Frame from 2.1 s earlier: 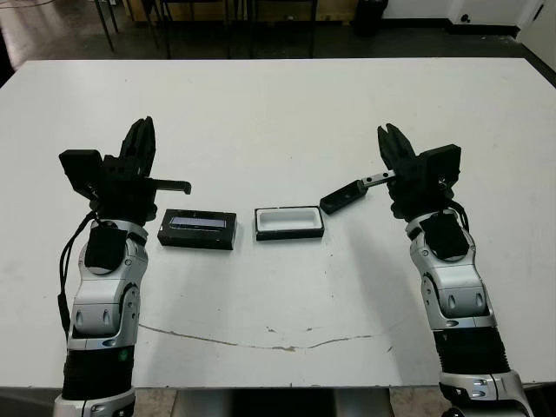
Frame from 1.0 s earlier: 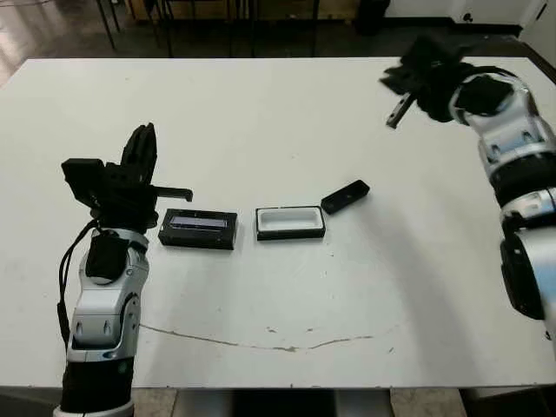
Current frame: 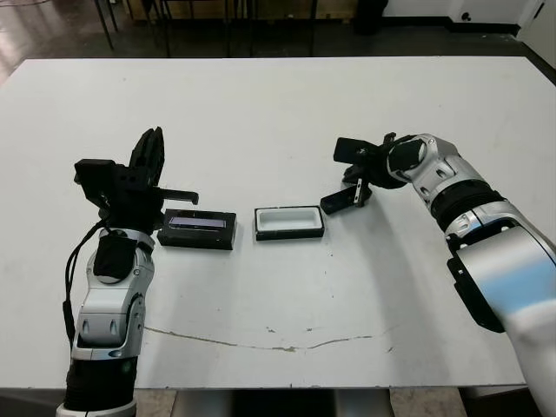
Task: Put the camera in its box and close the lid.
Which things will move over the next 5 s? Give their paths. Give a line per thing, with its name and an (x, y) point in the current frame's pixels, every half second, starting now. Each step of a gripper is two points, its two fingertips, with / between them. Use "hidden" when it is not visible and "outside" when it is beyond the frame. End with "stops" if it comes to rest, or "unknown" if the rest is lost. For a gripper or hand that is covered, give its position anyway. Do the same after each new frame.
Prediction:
small black camera: (345, 199) (345, 202) (345, 206) (340, 207) (328, 205) (326, 205) stops
right gripper: (342, 181)/(345, 174) (353, 191)/(355, 184) (363, 201)/(365, 194) (365, 212)/(366, 205) (353, 225)/(353, 217) (375, 215)/(375, 206) (370, 199)/(371, 190) (355, 182)/(357, 174) (342, 175)/(344, 167) (330, 182)/(333, 174) (319, 189)/(321, 182)

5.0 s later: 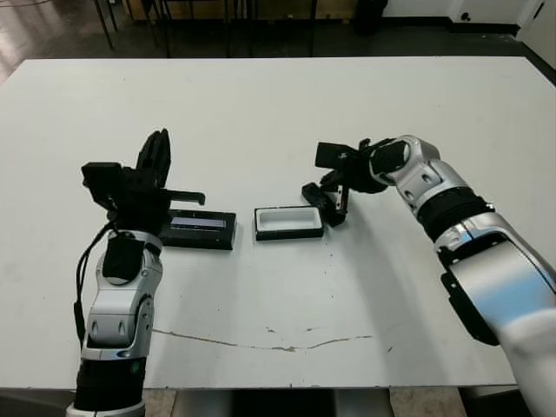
right gripper: (319, 189)/(321, 182) (309, 191)/(311, 184) (323, 171)/(325, 164) (354, 127)/(358, 120) (371, 150)/(379, 138) (366, 201)/(378, 171) (354, 225)/(370, 182) (340, 234)/(358, 190) (334, 235)/(355, 194) (331, 229)/(350, 194) (325, 221)/(337, 197)

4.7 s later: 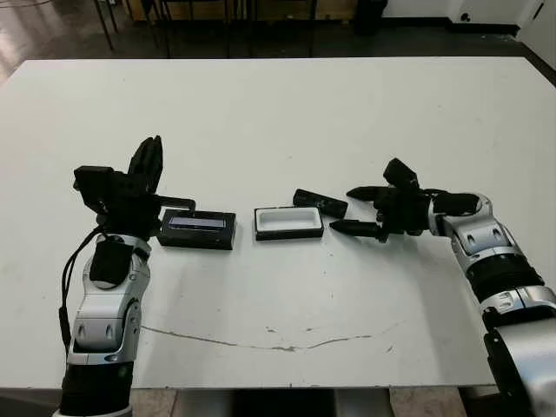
small black camera: (321, 203) (320, 203) (338, 176) (357, 149) (327, 179) (298, 209) (295, 211) (295, 212) (293, 216) (289, 217) (285, 217)
right gripper: (329, 225)/(346, 194) (322, 218)/(331, 199) (339, 192)/(348, 174) (356, 167)/(366, 149) (333, 194)/(335, 173) (310, 222)/(305, 198) (306, 225)/(301, 200) (306, 225)/(301, 200) (306, 228)/(300, 203) (300, 230)/(294, 204) (296, 230)/(289, 204)

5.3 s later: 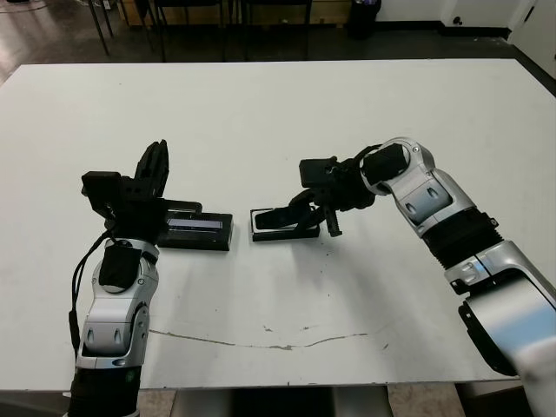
black box lid: (197, 229) (197, 229) (197, 229) (197, 229) (197, 229) (197, 229) (197, 229) (197, 229) (196, 219) (194, 205) (199, 196)
left gripper: (156, 142)/(164, 139) (156, 142)/(164, 140) (151, 141)/(160, 140) (144, 140)/(153, 150) (177, 157)/(186, 199) (211, 171)/(197, 232) (210, 188)/(198, 248) (207, 200)/(199, 257) (197, 199)/(195, 246) (187, 195)/(191, 231) (184, 192)/(193, 219)
right gripper: (295, 230)/(288, 204) (294, 234)/(288, 184) (317, 183)/(332, 118) (370, 164)/(397, 139) (389, 168)/(398, 160) (394, 172)/(403, 164) (397, 179)/(405, 171) (401, 181)/(410, 173) (400, 183)/(408, 175) (396, 185)/(405, 177) (393, 186)/(402, 179)

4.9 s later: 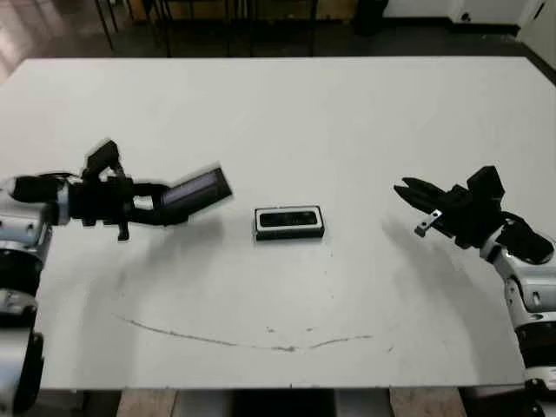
black box lid: (193, 195) (222, 200) (251, 205) (261, 209) (264, 211) (268, 217) (279, 218) (291, 219) (296, 222) (295, 222) (289, 222)
left gripper: (178, 192)/(188, 218) (207, 194)/(216, 223) (235, 196)/(244, 228) (246, 200)/(254, 232) (249, 206)/(256, 238) (252, 208)/(259, 241) (263, 209)/(269, 243) (274, 210)/(279, 245) (280, 210)/(285, 245) (278, 208)/(283, 247) (251, 198)/(258, 253)
right gripper: (394, 186)/(402, 179) (391, 185)/(399, 178) (388, 184)/(397, 177) (388, 186)/(396, 179) (388, 185)/(397, 178) (388, 186)/(397, 179) (387, 189)/(396, 182) (387, 191)/(395, 185) (386, 193)/(395, 186) stops

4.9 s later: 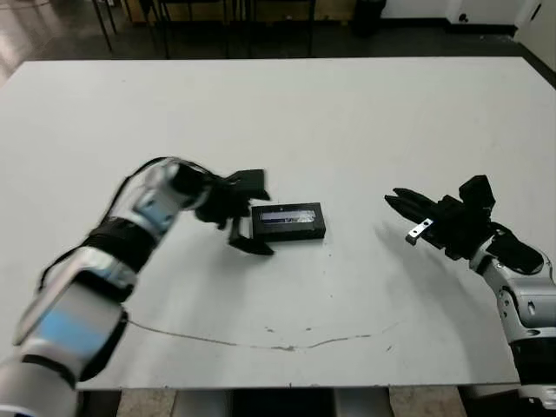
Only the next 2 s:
left gripper: (271, 199)/(274, 253) (172, 194)/(194, 255) (193, 137)/(245, 160) (268, 161)/(285, 161) (282, 196)/(295, 198)
right gripper: (384, 195)/(393, 189) (384, 192)/(393, 185) (383, 170)/(394, 165) (386, 168)/(399, 164) (388, 168)/(401, 164)

